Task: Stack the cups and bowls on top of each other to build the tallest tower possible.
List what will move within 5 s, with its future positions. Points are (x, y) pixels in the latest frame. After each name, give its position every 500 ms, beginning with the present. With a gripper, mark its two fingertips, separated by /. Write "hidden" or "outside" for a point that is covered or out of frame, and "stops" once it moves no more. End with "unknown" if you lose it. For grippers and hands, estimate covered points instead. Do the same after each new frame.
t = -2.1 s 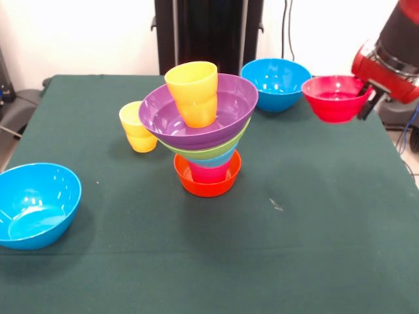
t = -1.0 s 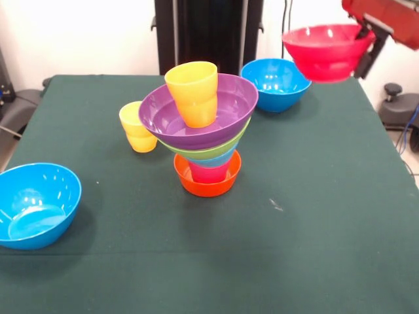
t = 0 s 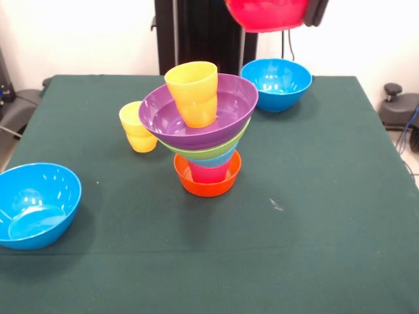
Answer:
red plastic bowl: (271, 2) (233, 1) (211, 3) (194, 14) (171, 32) (157, 29) (154, 28) (168, 28) (181, 29) (184, 35) (180, 43)
gripper: (305, 22)/(305, 22) (265, 19)/(265, 19) (247, 18)/(247, 18) (235, 36)/(235, 36) (209, 57)/(209, 57) (193, 55)/(193, 55) (188, 52)/(188, 52) (201, 50)/(201, 50) (216, 49)/(216, 49) (218, 56)/(218, 56) (214, 66)/(214, 66)

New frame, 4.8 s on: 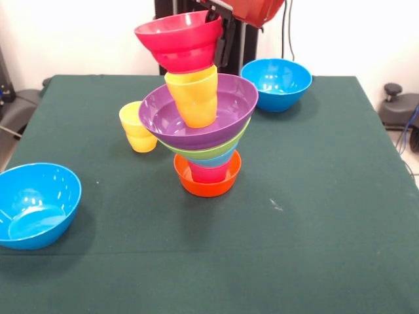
red plastic bowl: (180, 41) (179, 46) (181, 43) (183, 42) (183, 44) (179, 46) (171, 48) (166, 51) (169, 54) (176, 57) (181, 57)
gripper: (215, 63)/(215, 63) (213, 68)/(213, 68) (215, 66)/(215, 66) (216, 65)/(216, 65) (218, 66)/(218, 66) (214, 68)/(214, 68) (204, 71)/(204, 71) (197, 73)/(197, 73) (201, 76)/(201, 76) (211, 80)/(211, 80) (214, 80)/(214, 80)

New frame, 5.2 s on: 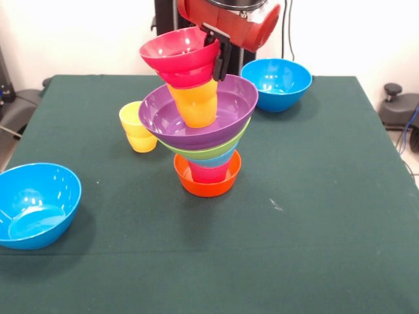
red plastic bowl: (182, 56) (183, 50) (185, 42) (189, 31) (192, 26) (194, 25) (194, 35) (193, 42) stops
gripper: (214, 78)/(214, 78) (215, 72)/(215, 72) (216, 67)/(216, 67) (220, 52)/(220, 52) (223, 45)/(223, 45) (226, 42)/(226, 42) (226, 54)/(226, 54) (225, 62)/(225, 62) stops

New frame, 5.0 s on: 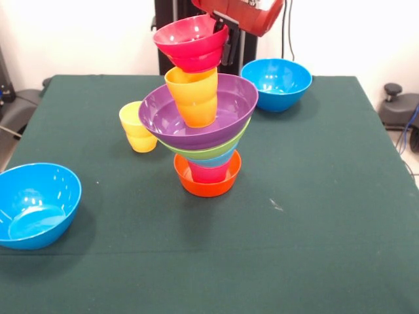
red plastic bowl: (192, 43) (190, 46) (186, 49) (183, 52) (186, 55) (190, 54) (192, 52) (191, 51) (186, 53) stops
gripper: (223, 62)/(223, 62) (221, 64)/(221, 64) (216, 68)/(216, 68) (213, 71)/(213, 71) (217, 73)/(217, 73) (221, 72)/(221, 72) (222, 68)/(222, 68) (222, 67)/(222, 67) (217, 70)/(217, 70) stops

